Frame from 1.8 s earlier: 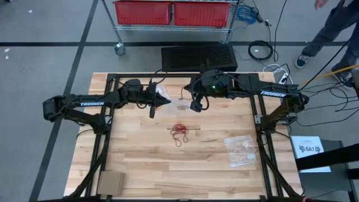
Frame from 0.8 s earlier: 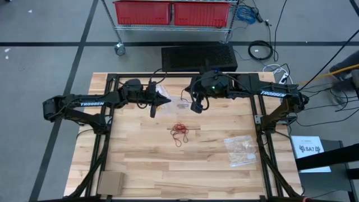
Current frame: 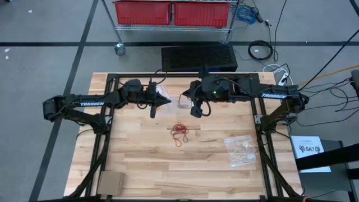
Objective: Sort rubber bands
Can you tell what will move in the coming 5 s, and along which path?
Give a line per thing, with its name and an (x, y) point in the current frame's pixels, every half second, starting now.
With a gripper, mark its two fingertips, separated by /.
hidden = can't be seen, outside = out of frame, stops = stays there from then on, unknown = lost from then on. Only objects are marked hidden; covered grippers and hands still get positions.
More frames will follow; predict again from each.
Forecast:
dark rubber band: (181, 102) (180, 101) (180, 99) (180, 99) (180, 98) (179, 99) (179, 99) (181, 95) stops
robot's right gripper: (184, 94)/(184, 94) (183, 91)/(183, 91) (183, 88)/(183, 88) (183, 87)/(183, 87) (184, 84)/(184, 84) (183, 88)/(183, 88) (183, 88)/(183, 88) (184, 84)/(184, 84) stops

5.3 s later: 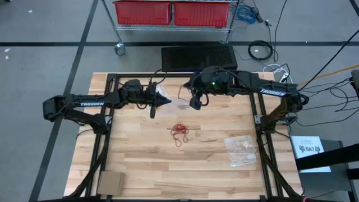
clear plastic zip bag: (181, 106) (181, 106) (181, 106) (181, 106) (181, 106) (181, 106) (181, 105) (180, 104) (177, 104) (174, 106) (173, 107)
dark rubber band: (181, 95) (181, 96) (181, 96) (181, 96) (180, 97) (181, 97) (181, 97) (180, 100) (176, 104) (176, 107) (175, 108)
robot's right gripper: (184, 86)/(184, 86) (184, 86)/(184, 86) (184, 85)/(184, 85) (184, 86)/(184, 86) (184, 86)/(184, 86) (184, 87)/(184, 87) (184, 87)/(184, 87) (181, 91)/(181, 91) (181, 98)/(181, 98) (179, 102)/(179, 102) (175, 109)/(175, 107)

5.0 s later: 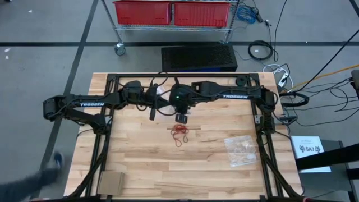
clear plastic zip bag: (173, 107) (181, 108) (182, 108) (183, 107) (182, 107) (182, 106) (181, 105) (181, 104) (181, 104) (182, 106) (186, 109)
dark rubber band: (175, 108) (181, 110) (183, 110) (184, 109) (184, 109) (184, 108) (181, 106) (181, 104) (181, 106) (181, 110) (186, 114)
robot's right gripper: (175, 109)/(175, 107) (179, 108)/(180, 100) (191, 100)/(193, 92) (203, 109)/(203, 109) (194, 113)/(195, 110) (193, 112)/(194, 111) (189, 107)/(189, 107) (198, 111)/(199, 109) (194, 112)/(196, 107) (192, 105)/(192, 105) (193, 104)/(193, 104)

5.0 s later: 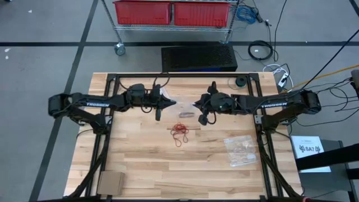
clear plastic zip bag: (186, 109) (179, 97) (178, 97) (178, 97) (178, 97) (177, 97) (177, 98) stops
dark rubber band: (186, 114) (177, 99) (176, 100) (175, 99) (175, 99) (174, 99) (174, 100) (177, 105) (176, 104) stops
dark rubber band: (179, 135) (179, 135) (179, 135) (179, 135) (177, 135) (177, 135) (187, 104) (185, 96) (182, 97) (180, 97) (177, 98)
robot's left gripper: (176, 103)/(176, 103) (169, 95)/(169, 95) (168, 92)/(168, 92) (167, 91)/(167, 91) (167, 92)/(167, 92) (167, 91)/(167, 91) (167, 93)/(167, 93) (171, 97)/(171, 97) stops
robot's right gripper: (193, 104)/(193, 104) (196, 113)/(198, 109) (190, 136)/(192, 131) (183, 137)/(187, 134) (184, 133)/(186, 132) (184, 130)/(184, 130) (189, 102)/(189, 102) (188, 91)/(188, 91) (183, 95)/(183, 95) (180, 96)/(180, 96) (177, 98)/(178, 95)

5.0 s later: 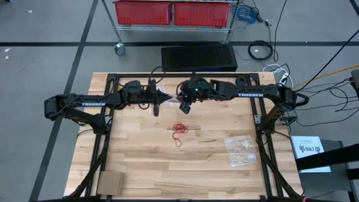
clear plastic zip bag: (177, 101) (179, 104) (181, 108) stops
dark rubber band: (176, 102) (178, 107) (180, 112) stops
dark rubber band: (177, 98) (178, 99) (180, 100) (182, 99) (185, 94) (185, 97) (184, 99) (182, 101) (184, 98) (185, 95) (186, 95)
robot's left gripper: (173, 97)/(173, 97) (174, 103)/(174, 103) stops
robot's right gripper: (177, 98)/(178, 95) (182, 96)/(184, 93) (182, 97)/(182, 95) (185, 90)/(185, 90) (187, 87)/(187, 87) (188, 90)/(188, 90) (188, 91)/(188, 91) (184, 99)/(184, 99) (187, 92)/(187, 92) (188, 91)/(188, 91) (189, 88)/(189, 88)

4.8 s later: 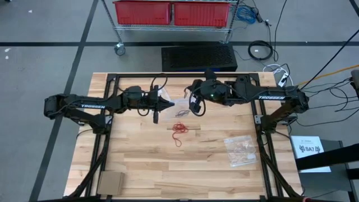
clear plastic zip bag: (183, 108) (183, 108) (181, 109) (180, 110) (180, 110) (179, 110) (177, 111) (178, 111) (180, 103) (179, 100) (185, 103)
dark rubber band: (182, 113) (182, 113) (180, 114) (180, 115) (180, 115) (178, 115) (174, 117) (176, 116) (178, 106) (177, 100) (182, 104)
dark rubber band: (186, 93) (185, 98) (184, 101) (183, 103) (183, 103) (182, 105) (180, 106) (180, 109) (180, 104) (179, 99) (182, 102)
robot's left gripper: (174, 104)/(174, 104) (174, 104)/(174, 104) (174, 104)/(174, 104) (174, 105)/(174, 105) (174, 105)/(174, 105) (174, 105)/(174, 105) (174, 105)/(174, 105) (174, 105)/(174, 105) (172, 99)/(172, 99) (175, 95)/(175, 95) (185, 104)/(185, 106)
robot's right gripper: (188, 88)/(188, 88) (190, 90)/(190, 90) (184, 100)/(184, 100) (184, 97)/(184, 97) (182, 95)/(182, 95) (181, 96)/(181, 96) (182, 101)/(182, 101) (180, 107)/(180, 105) (196, 107)/(197, 104) (202, 118)/(202, 118) (199, 118)/(199, 117)

